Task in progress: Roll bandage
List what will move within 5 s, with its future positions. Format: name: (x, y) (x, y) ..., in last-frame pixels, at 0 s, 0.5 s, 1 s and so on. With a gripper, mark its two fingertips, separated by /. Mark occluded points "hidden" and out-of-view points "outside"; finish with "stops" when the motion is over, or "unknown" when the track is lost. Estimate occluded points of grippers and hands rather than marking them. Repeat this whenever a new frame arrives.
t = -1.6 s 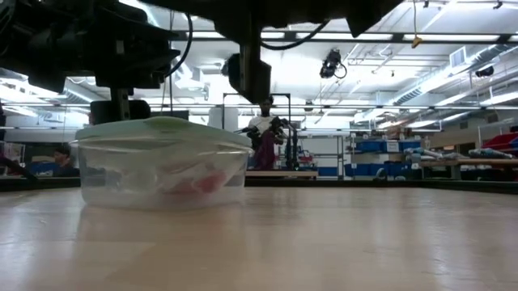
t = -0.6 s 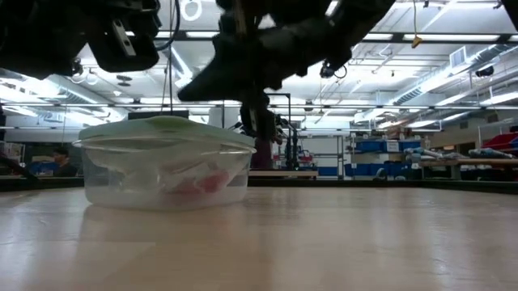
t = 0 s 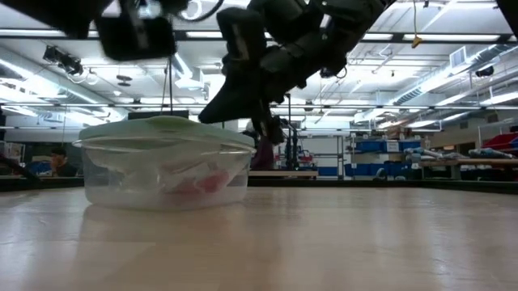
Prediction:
robot's left gripper: outside outside outside (208, 23)/(204, 12) outside outside outside outside outside outside (204, 17)/(201, 1)
robot's right gripper: (201, 122)/(201, 122) (220, 83)/(220, 83) outside outside outside (215, 61)/(215, 61) (230, 112)/(230, 112) (236, 122)/(236, 122) (231, 110)/(231, 110) (229, 93)/(229, 93) (234, 93)/(234, 93)

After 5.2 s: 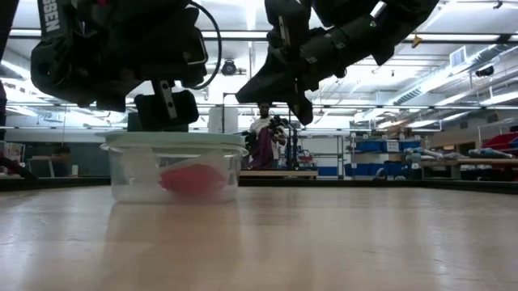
clear plastic container with green lid: (175, 167) (175, 167) (176, 167) (176, 167) (176, 167) (176, 167) (176, 167) (191, 167) (223, 167) (254, 167) (264, 167)
robot's left gripper: (197, 12)/outside (202, 38)/(198, 23) outside outside (249, 72)/(249, 69) (174, 69)/(174, 68) (95, 108)/(95, 108) (112, 158)/(112, 158) (166, 163)/(166, 163) (212, 151)/(212, 151) (233, 105)/(233, 105)
robot's right gripper: (237, 100)/(237, 100) (246, 115)/(246, 115) (268, 83)/(268, 83) (329, 50)/(329, 50) (340, 66)/(340, 66) (335, 65)/(335, 65) (323, 58)/(323, 58) (323, 56)/(323, 56) (325, 58)/(325, 58) (323, 65)/(323, 65) (313, 106)/(313, 106)

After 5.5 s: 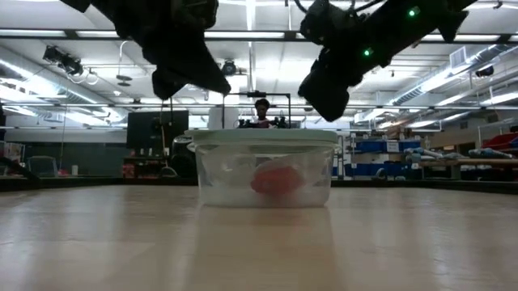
clear plastic container with green lid: (264, 167) (264, 167) (265, 167) (266, 167) (265, 167) (266, 167) (267, 167) (267, 167) (268, 167) (269, 167) (276, 166)
robot's left gripper: (230, 90)/(230, 89) (237, 117)/(238, 116) (236, 136)/(237, 136) (236, 146)/(236, 146) stops
robot's right gripper: (298, 97)/(298, 97) (286, 93)/(286, 93) (276, 85)/(276, 85) (263, 91)/(263, 91) (248, 55)/(248, 55) (238, 5)/(238, 5) (267, 44)/(267, 45) (262, 70)/(262, 70) (263, 63)/(263, 64) outside outside

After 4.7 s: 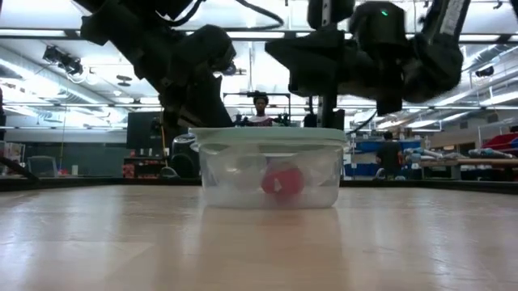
clear plastic container with green lid: (270, 167) (280, 165) (284, 167) (286, 167) (289, 167) (294, 167) (295, 167) (293, 167) (288, 167) (282, 167) (273, 167)
robot's left gripper: (236, 147)/(237, 146) (237, 146)/(237, 146) (238, 145)/(238, 145) (239, 144)/(239, 144) (239, 144)/(239, 143) (244, 138)/(244, 138) (240, 143)/(241, 142) stops
robot's right gripper: (270, 59)/(270, 61) (261, 28)/(260, 29) outside outside (302, 34)/(302, 37) (284, 72)/(284, 73) outside outside outside (286, 64)/(286, 66) outside

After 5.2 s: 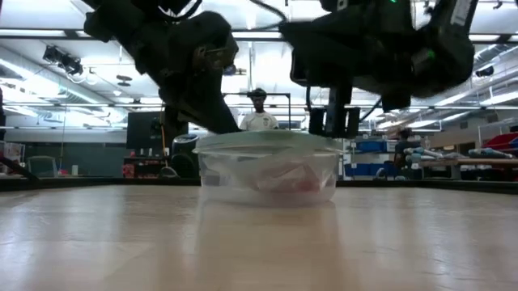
clear plastic container with green lid: (268, 167) (268, 167) (262, 167) (264, 167) (261, 167) (257, 167) (257, 167) (248, 167) stops
robot's left gripper: (240, 139)/(240, 139) (239, 140)/(239, 140) (239, 140)/(239, 140) (240, 139)/(241, 138) (238, 140)/(238, 140) (234, 143)/(234, 142) (240, 137)/(240, 137) (240, 137)/(240, 137) (250, 114)/(250, 114) (219, 141)/(219, 141) (229, 120)/(229, 120)
robot's right gripper: (285, 40)/(284, 42) outside outside outside (286, 1)/(286, 2) (313, 102)/(313, 102) (347, 162)/(347, 162) (308, 147)/(308, 147) (307, 124)/(307, 124) (336, 106)/(336, 106) (323, 135)/(323, 135)

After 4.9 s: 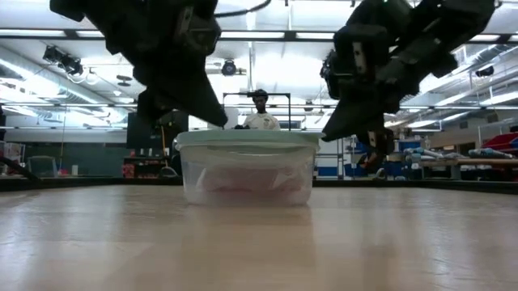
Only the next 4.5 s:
clear plastic container with green lid: (248, 167) (248, 167) (242, 167) (238, 167) (226, 167) (226, 167) (226, 167) (226, 167) (226, 167) (213, 159)
robot's left gripper: (224, 126)/(224, 126) (227, 125)/(227, 125) (211, 142)/(211, 142) (207, 141)/(208, 141) (208, 140)/(209, 140) (222, 80)/(222, 80) (222, 13)/(222, 12) (208, 60)/(208, 59) (195, 86)/(195, 86) (185, 97)/(185, 96)
robot's right gripper: (325, 140)/(325, 141) (331, 109)/(331, 109) (290, 128)/(290, 128) (304, 161)/(304, 161) (310, 148)/(310, 148) (264, 94)/(264, 94) (227, 49)/(227, 50) (219, 12)/(219, 13) (220, 27)/(220, 27) outside

